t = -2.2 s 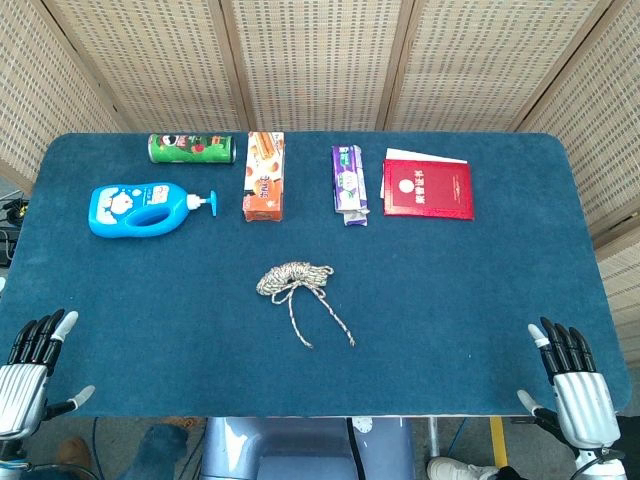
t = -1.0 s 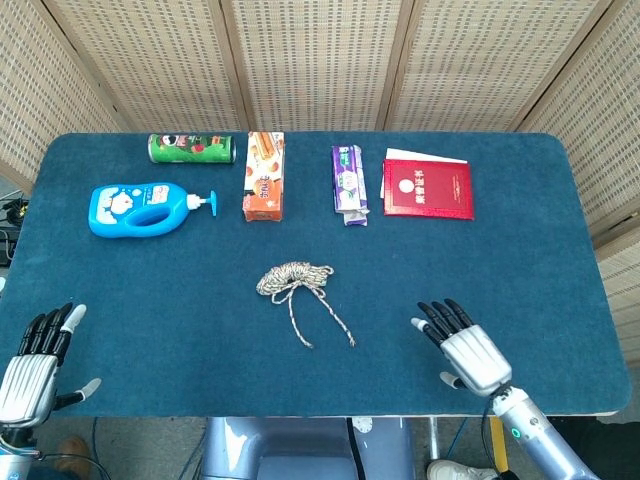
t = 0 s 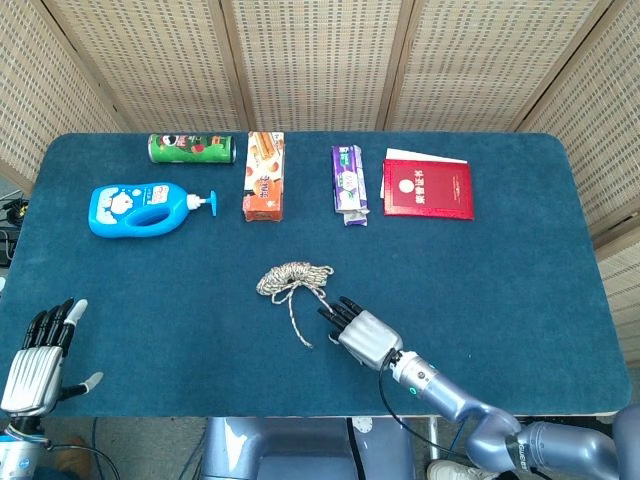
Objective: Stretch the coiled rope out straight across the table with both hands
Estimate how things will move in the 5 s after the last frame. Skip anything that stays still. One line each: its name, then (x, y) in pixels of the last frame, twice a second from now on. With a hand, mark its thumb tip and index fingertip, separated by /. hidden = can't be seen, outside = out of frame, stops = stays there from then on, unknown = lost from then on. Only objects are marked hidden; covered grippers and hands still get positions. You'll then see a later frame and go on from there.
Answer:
left robot hand: (101, 374)/(85, 301) (102, 375)/(87, 302) (103, 376)/(89, 303) (104, 378)/(90, 304) (104, 378)/(91, 305) (105, 378)/(91, 305) (106, 378)/(92, 305) (107, 378)/(95, 305) (125, 372)/(122, 302) (197, 349)/(220, 294) (270, 342)/(293, 317)
right robot hand: (350, 352)/(331, 337) (351, 347)/(342, 339) (372, 325)/(365, 314) (372, 319)/(363, 303) (364, 317)/(357, 304) (362, 320)/(356, 307) (362, 320)/(358, 310) (362, 320)/(359, 312) (360, 319)/(359, 313) stops

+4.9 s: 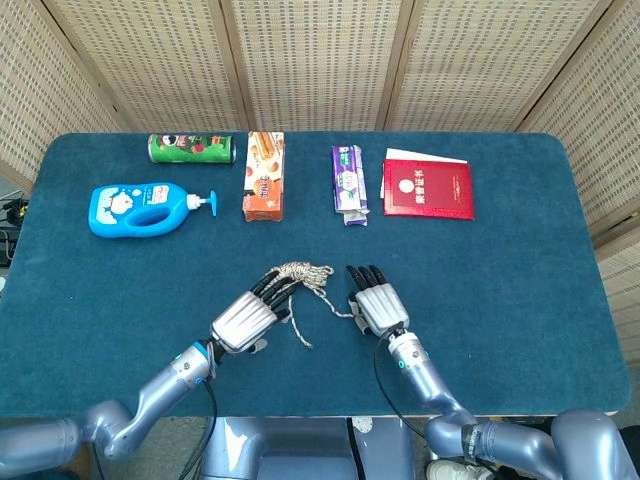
coiled beige speckled rope: (299, 283) (299, 283) (299, 283) (299, 283) (299, 283) (299, 283) (298, 283) (295, 281) (284, 280) stops
left robot hand: (266, 343)/(289, 317) (288, 340)/(308, 318) (303, 344)/(319, 326) (306, 344)/(321, 329) (314, 344)/(325, 333) (311, 344)/(320, 335) (302, 338)/(309, 329) (256, 313)/(261, 305) (182, 285)/(184, 277) (142, 277)/(144, 269) (135, 283)/(139, 250)
right robot hand: (356, 318)/(355, 312) (354, 317)/(353, 312) (355, 317)/(354, 311) (355, 317)/(354, 311) (357, 317)/(356, 311) (358, 317)/(357, 311) (361, 315)/(360, 309) (373, 303)/(372, 297) (403, 283)/(402, 276) (434, 274)/(433, 267) (434, 277)/(431, 249)

